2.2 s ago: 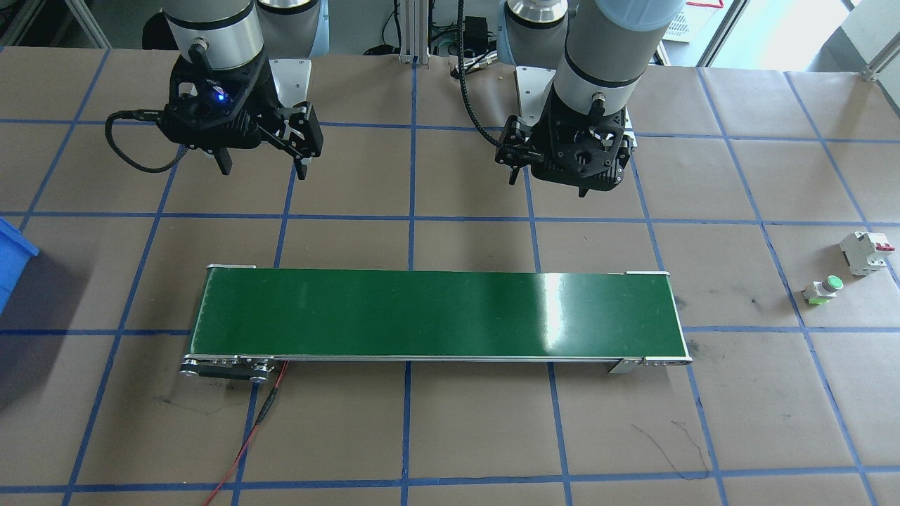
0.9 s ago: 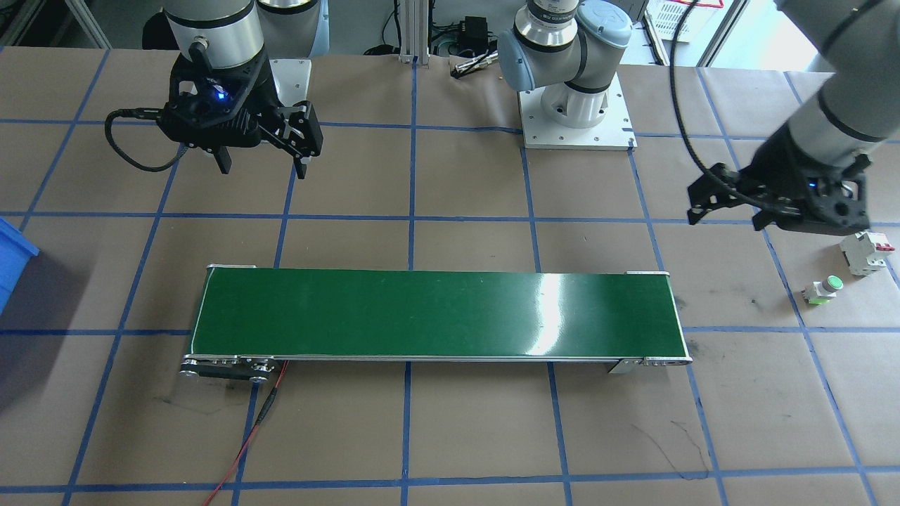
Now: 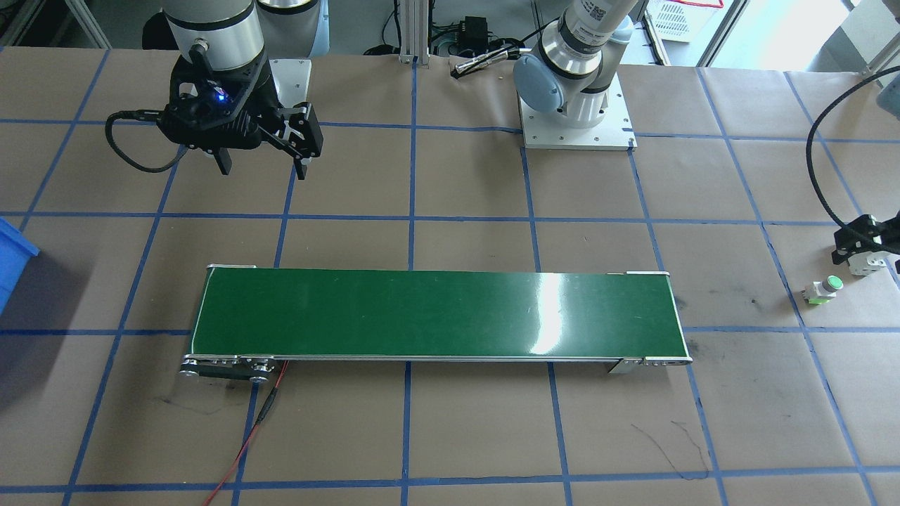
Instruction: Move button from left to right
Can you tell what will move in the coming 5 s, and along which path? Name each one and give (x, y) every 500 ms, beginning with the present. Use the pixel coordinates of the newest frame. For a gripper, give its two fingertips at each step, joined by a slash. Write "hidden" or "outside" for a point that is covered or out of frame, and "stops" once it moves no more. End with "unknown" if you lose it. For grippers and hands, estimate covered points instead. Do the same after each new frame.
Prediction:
green push button: (823, 291) (823, 291) (823, 291) (823, 291) (823, 291) (823, 291) (813, 293) (789, 299) (765, 305) (728, 310) (687, 315)
right gripper: (837, 263)/(899, 271) (829, 271)/(890, 280) (821, 280)/(882, 289) (814, 288)/(874, 297) (813, 291)/(870, 298) (811, 294)/(865, 300) (799, 297)/(850, 302) (772, 303)/(820, 307) (745, 309)/(789, 311) (707, 316)/(751, 316) (666, 323)/(710, 322)

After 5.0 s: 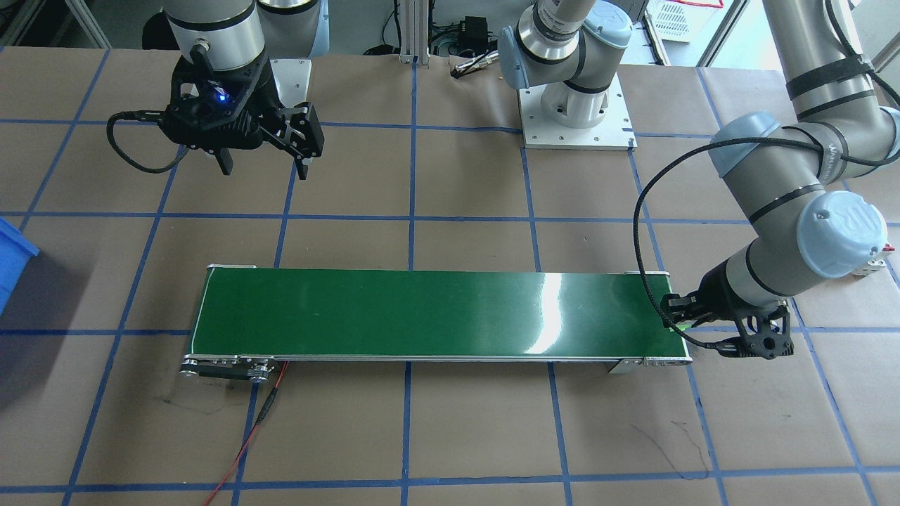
green push button: (688, 315) (665, 314) (642, 314) (614, 314) (582, 315) (552, 314) (523, 313) (499, 313) (474, 312) (441, 312) (406, 312)
left gripper: (228, 174)/(304, 180) (228, 174)/(304, 180) (228, 174)/(304, 180) (229, 178)/(304, 183) (231, 188)/(306, 193) (237, 231)/(312, 235) (243, 269)/(317, 273) (251, 282)/(322, 285) (258, 296)/(328, 297) (275, 304)/(340, 303) (291, 311)/(351, 307)
right gripper: (667, 323)/(710, 322) (646, 315)/(696, 315) (625, 306)/(682, 308) (588, 277)/(653, 281) (543, 237)/(614, 242) (542, 227)/(613, 234) (542, 219)/(612, 226) stops

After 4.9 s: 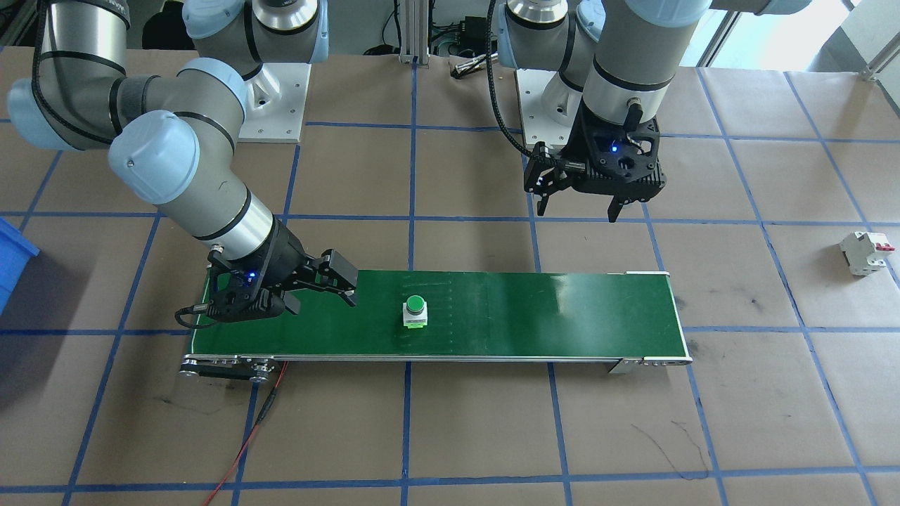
green push button: (415, 312) (382, 312) (349, 312) (308, 314) (251, 319) (195, 324) hidden hidden hidden hidden hidden
left gripper: (291, 309)/(352, 305) (292, 316)/(349, 313) (292, 323)/(347, 322) (276, 328)/(328, 328) (223, 331)/(272, 331) (171, 334)/(216, 334) outside outside outside outside outside

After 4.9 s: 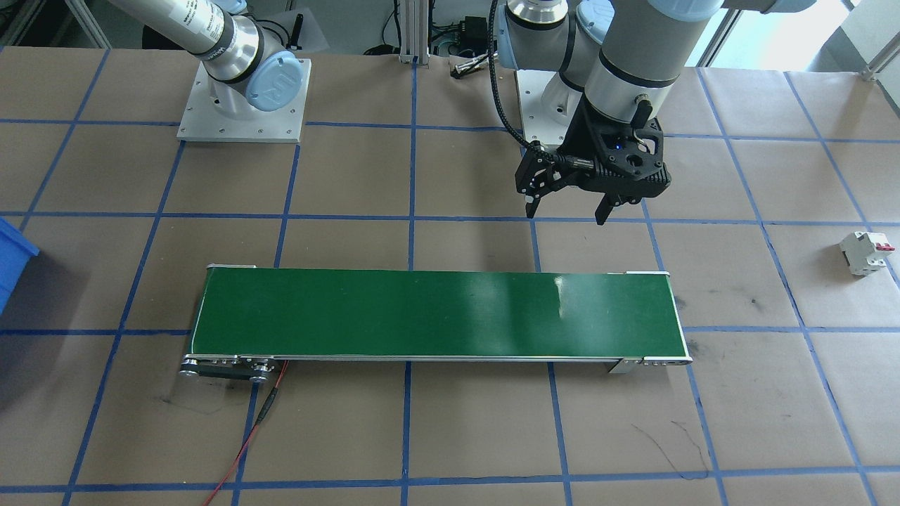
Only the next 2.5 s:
left gripper: outside outside outside outside (167, 193)/(250, 184) (186, 193)/(267, 186)
right gripper: (530, 216)/(599, 225) (536, 219)/(606, 226) (542, 222)/(612, 226) (553, 226)/(623, 228) (564, 229)/(634, 229) (569, 231)/(639, 230)

